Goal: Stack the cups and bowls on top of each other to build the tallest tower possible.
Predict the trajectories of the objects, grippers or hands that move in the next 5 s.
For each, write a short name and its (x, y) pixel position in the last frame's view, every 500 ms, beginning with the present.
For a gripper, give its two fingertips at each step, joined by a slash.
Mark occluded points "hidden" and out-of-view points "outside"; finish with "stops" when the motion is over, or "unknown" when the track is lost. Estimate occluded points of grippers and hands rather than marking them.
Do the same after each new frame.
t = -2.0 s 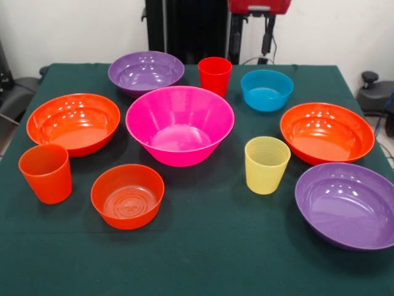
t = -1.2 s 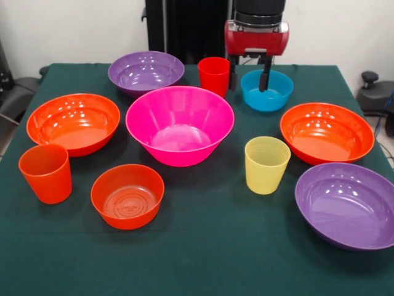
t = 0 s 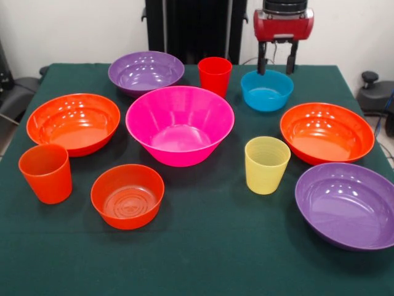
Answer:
small blue bowl: (267, 91) (267, 91) (267, 91) (269, 90) (288, 80) (289, 81) (280, 95) stops
gripper: (288, 74)/(267, 74) (296, 93)/(276, 93) (295, 94)/(276, 95) (293, 88)/(275, 89) (298, 86)/(281, 87) (301, 80)/(284, 81) (299, 66)/(281, 66) (295, 44)/(276, 43) (269, 38)/(248, 36) (261, 29)/(240, 28) (263, 23)/(241, 22)

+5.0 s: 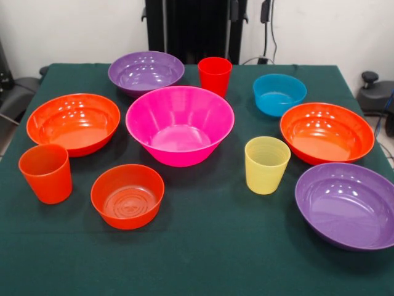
gripper: (263, 23)/(241, 22) (248, 40)/(225, 38) (248, 77)/(224, 75) (258, 84)/(233, 83) (263, 88)/(237, 86) (255, 104)/(230, 102) (251, 116)/(227, 113) (251, 134)/(228, 132) (244, 142)/(222, 139) (241, 143)/(218, 139) (239, 142)/(217, 138)

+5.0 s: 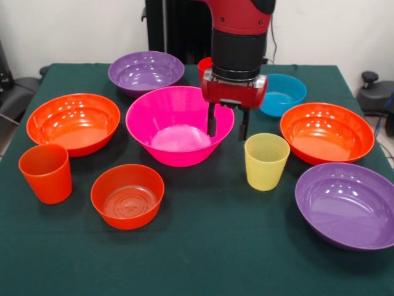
large pink bowl: (180, 125) (180, 125) (180, 125) (180, 125) (175, 128) (174, 129) (174, 129) (173, 126) (175, 115) (170, 117) (167, 123)
gripper: (240, 140)/(218, 136) (250, 118)/(225, 115) (255, 116)/(231, 113) (262, 131)/(240, 128) (258, 128)/(237, 124) (247, 116)/(225, 111) (239, 115)/(217, 109) (226, 133)/(205, 128) (222, 143)/(222, 143) (227, 142)/(219, 140) (238, 133)/(217, 129)

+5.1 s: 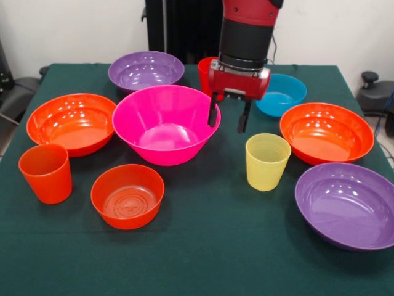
large pink bowl: (166, 125) (166, 125) (166, 125) (164, 123) (160, 108) (160, 93) (157, 110) (145, 141) (128, 169) (122, 173) (118, 167)
gripper: (239, 133)/(217, 128) (241, 127)/(220, 122) (228, 129)/(209, 124) (212, 128)/(210, 128) (206, 113)/(206, 113) (210, 93)/(210, 93) (211, 110)/(211, 110) (191, 150)/(191, 150) (183, 180)/(183, 180) (182, 185)/(182, 185) (177, 173)/(177, 173)

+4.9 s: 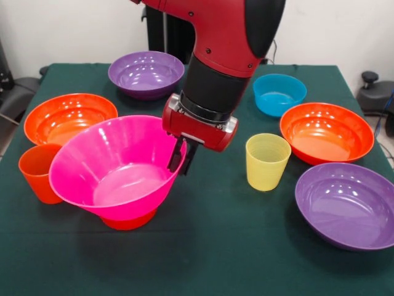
large pink bowl: (119, 167) (117, 164) (116, 163) (116, 156) (117, 144) (111, 141) (106, 140) (110, 143) (112, 150) (110, 158) (109, 163)
gripper: (178, 175)/(178, 175) (176, 169)/(176, 169) (174, 169)/(174, 169) (174, 166)/(174, 166) (172, 154)/(172, 154) (164, 152)/(164, 152) (159, 154)/(159, 154) (161, 157)/(161, 157) (166, 162)/(166, 162) (167, 171)/(167, 171) (167, 175)/(167, 175)

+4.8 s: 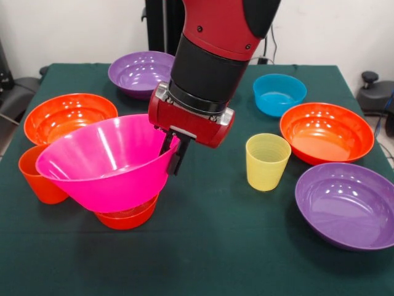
large pink bowl: (109, 163) (109, 163) (111, 154) (111, 153) (119, 166) (126, 170) (130, 172) stops
gripper: (167, 174)/(167, 174) (167, 175)/(167, 175) (168, 168)/(168, 168) (168, 166)/(168, 166) (176, 169)/(159, 162) (180, 170)/(153, 159) (179, 170)/(152, 159) (179, 164)/(152, 153) (177, 162)/(150, 151) (183, 158)/(155, 148) (190, 142)/(163, 133)

